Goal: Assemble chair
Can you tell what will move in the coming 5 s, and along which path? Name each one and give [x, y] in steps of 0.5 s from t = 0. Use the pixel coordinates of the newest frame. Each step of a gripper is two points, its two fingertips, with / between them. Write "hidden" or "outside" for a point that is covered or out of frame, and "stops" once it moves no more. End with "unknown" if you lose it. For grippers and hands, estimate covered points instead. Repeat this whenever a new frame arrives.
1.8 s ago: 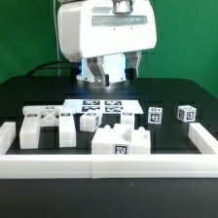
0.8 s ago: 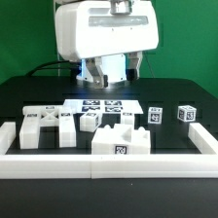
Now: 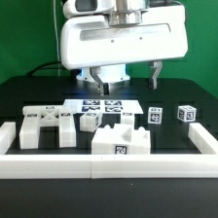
white chair seat: [121, 142] [121, 142] [121, 142] [121, 142] [119, 142] [118, 142] [117, 142] [133, 143] [148, 145] [162, 147] [170, 149]
gripper: [108, 94]/[146, 90] [123, 101]/[162, 99] [125, 119]/[162, 117] [124, 140]/[161, 138] [127, 146]/[156, 144] [140, 145]/[145, 145] [141, 145]/[143, 145] [157, 144]/[159, 144] [186, 147]/[188, 147] [195, 148]/[197, 148] [177, 149]/[193, 148]

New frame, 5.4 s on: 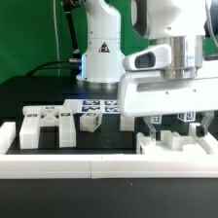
gripper: [161, 141]/[198, 137] [141, 116]/[178, 114] [121, 107]/[156, 106] [116, 110]/[150, 109] [110, 111]/[142, 110] [114, 112]/[146, 110] [117, 113]/[147, 110] [111, 111]/[141, 110] [110, 111]/[140, 110] [111, 116]/[141, 115] [110, 123]/[140, 122]

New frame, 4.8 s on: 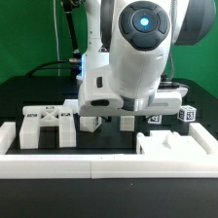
white chair leg: [127, 120] [127, 120] [129, 116] [135, 109] [140, 106] [142, 107] [141, 106] [142, 101] [160, 96] [173, 100] [187, 106]
gripper: [111, 121]/[141, 119] [116, 123]/[135, 122] [120, 122]/[133, 121] [127, 108]/[142, 107] [129, 110]/[144, 109] [133, 107]/[149, 106] [135, 99]/[152, 99] [134, 91]/[151, 90] [147, 86]/[165, 85] [164, 92]/[181, 91] [181, 96]/[199, 95]

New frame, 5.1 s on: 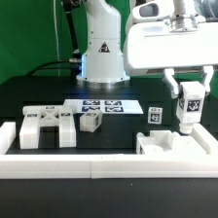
white chair seat: [170, 149] [170, 149] [170, 149] [170, 149] [170, 149] [168, 148] [166, 147] stops
white chair leg: [190, 107] [191, 110] [195, 116] [199, 121] [199, 123] [197, 127] [195, 128] [194, 128] [193, 129] stops
gripper: [183, 96]/[200, 95] [183, 99]/[200, 98] [188, 105]/[205, 105] [192, 110]/[209, 109] [192, 112]/[208, 111] [190, 116]/[207, 115] [188, 118]/[204, 117] [187, 118]/[203, 117] [184, 120]/[206, 119] [177, 118]/[213, 116] [178, 107]/[215, 105]

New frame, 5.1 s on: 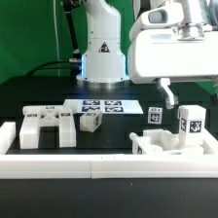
gripper: [178, 107]/[215, 106] [177, 113]/[213, 109] [173, 116]/[209, 111] [174, 118]/[209, 113] [183, 116]/[200, 115] [186, 115]/[204, 116] [187, 115]/[203, 117] [191, 114]/[204, 118] [184, 113]/[216, 119] [181, 117]/outside [181, 119]/outside

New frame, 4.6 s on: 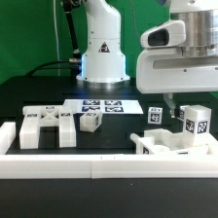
white chair seat: [170, 147] [170, 147] [170, 147] [171, 146] [175, 145] stops
white chair leg: [196, 129] [196, 129] [196, 129] [196, 130] [197, 130] [198, 130] [199, 130] stops
gripper: [181, 117]/outside [180, 120]/[216, 114] [189, 119]/[206, 115] [190, 118]/[206, 116] [189, 117]/[207, 118] [191, 117]/[207, 120] [193, 116]/[205, 121] [190, 115]/[213, 121] [182, 116]/outside [183, 119]/outside [190, 120]/[212, 117]

